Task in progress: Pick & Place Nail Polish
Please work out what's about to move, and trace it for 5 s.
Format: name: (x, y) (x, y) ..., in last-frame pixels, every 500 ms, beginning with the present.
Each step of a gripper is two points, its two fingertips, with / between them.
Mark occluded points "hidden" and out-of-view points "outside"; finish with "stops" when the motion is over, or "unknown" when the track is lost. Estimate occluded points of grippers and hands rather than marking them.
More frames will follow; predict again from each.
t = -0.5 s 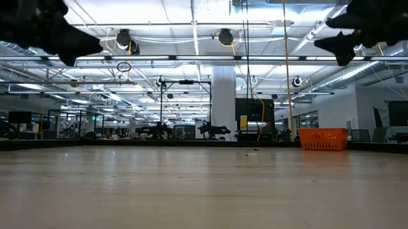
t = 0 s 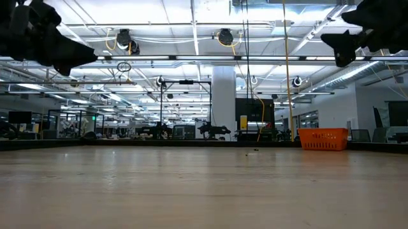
robot's right gripper: (340, 17)/(323, 36) (345, 18)/(323, 36) (340, 40)/(320, 59) (332, 66)/(318, 79) stops

